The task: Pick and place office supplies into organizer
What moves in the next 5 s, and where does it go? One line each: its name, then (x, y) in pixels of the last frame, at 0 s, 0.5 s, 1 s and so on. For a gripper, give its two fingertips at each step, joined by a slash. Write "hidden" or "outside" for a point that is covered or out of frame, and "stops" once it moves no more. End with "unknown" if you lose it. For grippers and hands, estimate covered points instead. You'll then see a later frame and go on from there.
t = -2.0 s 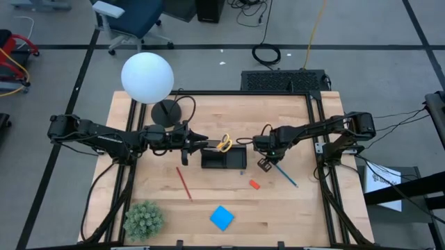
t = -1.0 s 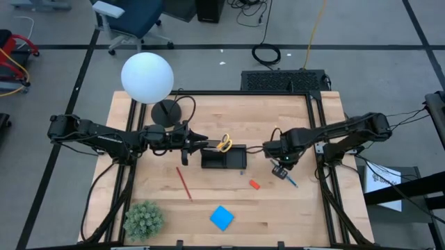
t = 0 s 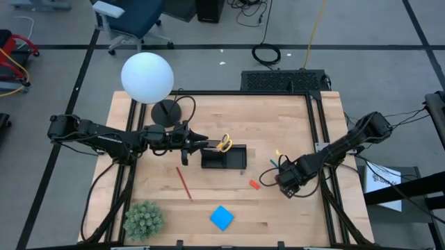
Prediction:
blue pencil: (284, 174) (284, 174) (283, 174) (280, 171) (275, 166) (270, 160) (264, 153) (257, 145) (250, 130) (244, 116) (239, 112)
robot's left gripper: (208, 138)/(208, 143) (208, 139)/(208, 143) (208, 139)/(208, 143) (208, 138)/(208, 143) (208, 139)/(208, 143) (208, 139)/(208, 143) (208, 138)/(208, 143) (208, 138)/(208, 143) (208, 138)/(208, 142) (205, 124)/(204, 125) (214, 115)/(213, 117)
robot's right gripper: (294, 187)/(299, 182) (294, 189)/(297, 186) (295, 189)/(296, 189) (295, 189)/(295, 189) (290, 182)/(290, 182) (285, 172)/(285, 172) (281, 165)/(281, 165) (272, 160)/(272, 160) (260, 145)/(260, 145) (254, 135)/(254, 135) (245, 132)/(245, 132)

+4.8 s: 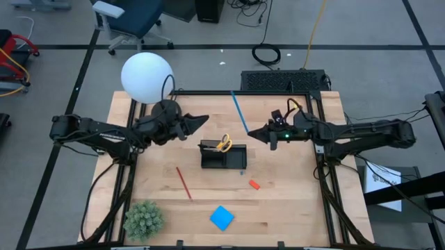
blue pencil: (240, 112) (238, 111) (238, 111) (238, 111) (233, 112) (229, 112) (227, 112) (227, 112) (227, 113) (226, 114) (222, 118)
robot's left gripper: (208, 117)/(207, 118) (223, 114)/(223, 117) (228, 104)/(229, 108) (228, 100)/(228, 103) (228, 100)/(228, 103) (228, 100)/(228, 103) (227, 99)/(227, 100) (227, 100)/(227, 100) (228, 101)/(228, 101) (228, 103)/(228, 103) (226, 107)/(226, 107)
robot's right gripper: (248, 132)/(248, 132) (245, 131)/(245, 131) (245, 132)/(245, 132) (245, 132)/(245, 132) (240, 133)/(240, 133) (233, 134)/(233, 134) (233, 133)/(233, 133) (233, 133)/(233, 133) (233, 133)/(233, 133) (233, 132)/(233, 130) (242, 122)/(242, 120)

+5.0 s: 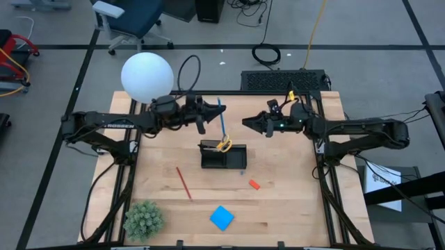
blue pencil: (222, 118) (217, 125) (212, 130) (205, 132) (203, 135) (204, 138) (209, 145) stops
robot's left gripper: (226, 107)/(226, 107) (222, 114)/(222, 114) (217, 120)/(217, 120) (208, 124)/(208, 124) (207, 126)/(207, 126) (208, 132)/(208, 132) (208, 129)/(208, 133) (211, 126)/(211, 131) (223, 140)/(222, 145) (216, 135)/(218, 139) (198, 154)/(203, 155)

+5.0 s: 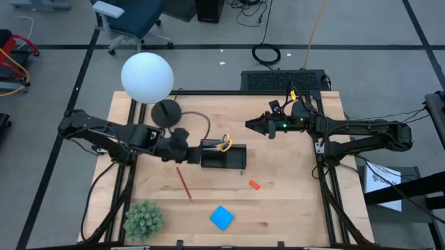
robot's left gripper: (198, 154)/(203, 155) (182, 168)/(189, 168) (179, 173)/(186, 172) (180, 176)/(187, 174) (186, 183)/(191, 181) (180, 183)/(186, 180) (181, 181)/(187, 179) (179, 182)/(185, 179) (180, 182)/(181, 181) (181, 181)/(181, 181) (184, 179)/(184, 179)
robot's right gripper: (246, 123)/(245, 121) (246, 130)/(246, 128) (246, 130)/(246, 127) (246, 134)/(246, 131) stops

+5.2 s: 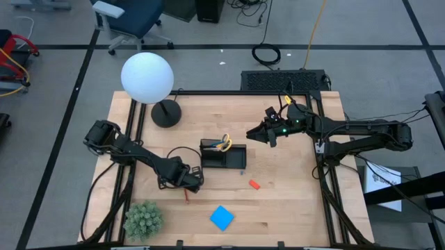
red pencil: (185, 185) (188, 174) (198, 158) (214, 147) (220, 144) (222, 144) (222, 143) (222, 142) (224, 138) (226, 133) (224, 130)
robot's left gripper: (184, 179)/(184, 179) (189, 170)/(189, 170) (197, 155)/(197, 155) (213, 143)/(213, 143) (219, 137)/(219, 137) (221, 137)/(221, 137) (222, 138)/(222, 138) (221, 137)/(221, 137) (221, 139)/(222, 139) (220, 139)/(221, 139) (194, 112)/(195, 113)
robot's right gripper: (246, 135)/(246, 132) (246, 134)/(246, 131) (247, 131)/(246, 130) (247, 134)/(245, 132) (238, 132)/(236, 131) (227, 130)/(225, 128) (219, 129)/(218, 127) (217, 126)/(217, 126) (218, 122)/(218, 122) (221, 117)/(221, 117) (220, 115)/(220, 115)

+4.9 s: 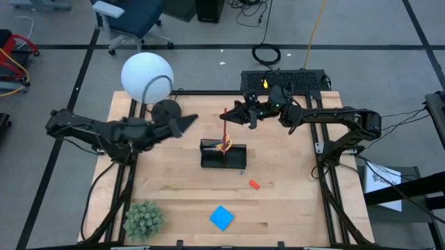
red pencil: (225, 131) (220, 126) (217, 134) (215, 139) (214, 142) stops
robot's left gripper: (200, 117)/(201, 118) (188, 110)/(188, 110) (189, 112)/(190, 112) stops
robot's right gripper: (221, 115)/(220, 115) (218, 111)/(218, 110) (212, 123)/(212, 122) (210, 126)/(210, 126) (208, 134)/(208, 134) (211, 139)/(211, 138) (211, 139)/(210, 136) (212, 136)/(211, 130) (220, 129)/(219, 121) (234, 136)/(233, 129) (243, 162)/(241, 154)

